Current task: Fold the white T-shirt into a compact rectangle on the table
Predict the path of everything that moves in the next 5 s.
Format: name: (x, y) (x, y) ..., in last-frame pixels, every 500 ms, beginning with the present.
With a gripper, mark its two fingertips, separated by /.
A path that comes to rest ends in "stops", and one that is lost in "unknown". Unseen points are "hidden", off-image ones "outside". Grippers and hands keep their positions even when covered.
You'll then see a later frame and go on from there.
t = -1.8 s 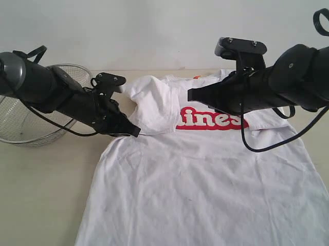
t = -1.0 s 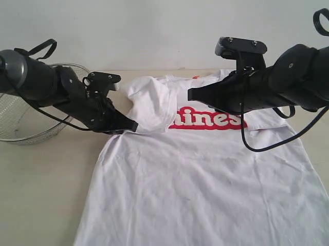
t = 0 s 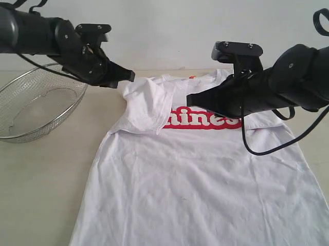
robot's left gripper: (114, 86)/(115, 87) (124, 90)/(125, 91) (122, 96)/(123, 97) (114, 88)/(115, 88) (123, 88)/(125, 88) (119, 109)/(120, 110) (117, 107)/(118, 108) (122, 93)/(123, 94) (132, 105)/(133, 105) (121, 103)/(122, 103) (123, 98)/(124, 99)
robot's right gripper: (207, 107)/(208, 107) (206, 111)/(206, 111) (206, 112)/(206, 112) (206, 113)/(206, 113) (206, 111)/(207, 111) (205, 115)/(205, 115) stops

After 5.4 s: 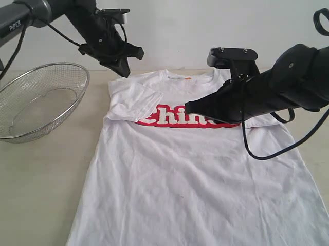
robot's left gripper: (127, 74)/(129, 74) (124, 95)/(126, 95) (98, 114)/(100, 114) (51, 186)/(53, 187) (49, 229)/(58, 232) outside outside outside outside outside outside
robot's right gripper: (205, 115)/(205, 115) (241, 111)/(241, 111) (243, 109)/(244, 109) (263, 179)/(284, 175) (293, 214)/outside outside outside outside outside outside outside

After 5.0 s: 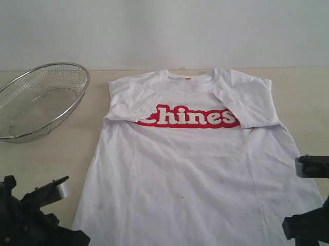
robot's left gripper: outside outside outside outside outside outside outside outside outside outside (101, 224)/(103, 224)

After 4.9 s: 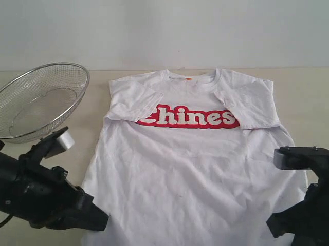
white T-shirt: (196, 169) (196, 171) (195, 176) (193, 179) (190, 179) (198, 145) (195, 136) (197, 134) (198, 133) (196, 135) (196, 136)
robot's left gripper: (104, 225)/(105, 225) (88, 241)/(90, 241) outside outside (62, 212)/(64, 212) (95, 107)/(97, 107) (91, 86)/(93, 85) (105, 73)/(106, 73) (106, 85)/(108, 85) (106, 97)/(109, 96) (104, 69)/(112, 69)
robot's right gripper: outside outside outside outside outside (289, 138)/(289, 138) (283, 105)/(283, 105) (268, 99)/(268, 99) (279, 96)/(279, 96) (258, 117)/(277, 116) (263, 103)/(293, 101)

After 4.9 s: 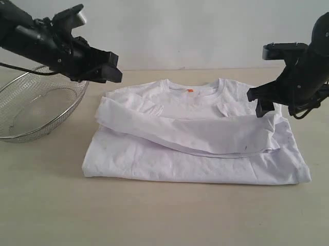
white T-shirt: (196, 136) (196, 136) (196, 136) (196, 136) (196, 136) (195, 138) (191, 147) (182, 170) (178, 173) stops
robot's left gripper: (106, 80)/(122, 79) (73, 144)/(91, 145) (61, 162)/(83, 165) (74, 168)/(96, 169) (88, 166)/(107, 165) (96, 172)/(98, 172) (82, 175)/(84, 175) (62, 214)/(64, 214) (55, 219)/(57, 219) (43, 206)/(67, 208) (45, 205)/(65, 206)
robot's right gripper: (258, 115)/(286, 113) (281, 138)/(307, 138) (278, 166)/(314, 166) (274, 176)/(309, 176) (276, 175)/(306, 175) (293, 179)/(293, 179) (309, 192)/(309, 192) outside (313, 208)/(314, 208) (273, 182)/(296, 181) (262, 180)/(280, 180)

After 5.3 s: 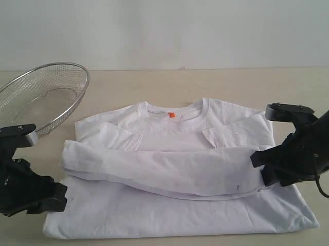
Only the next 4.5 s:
robot's left gripper: (45, 205)/(65, 206) (45, 205)/(65, 206) (45, 205)/(65, 206) (45, 205)/(66, 205) (51, 178)/(71, 178) (51, 173)/(71, 173) (51, 173)/(71, 173) (53, 179)/(73, 179) (62, 167)/(81, 165) (78, 162)/(96, 160)
robot's right gripper: (261, 183)/(279, 183) (257, 190)/(275, 190) (264, 188)/(264, 188) (265, 160)/(266, 160) (267, 130)/(268, 131) (264, 121)/(264, 121) (276, 120)/(276, 120) (279, 113)/(279, 113) (263, 118)/(290, 124) (264, 128)/(285, 132)

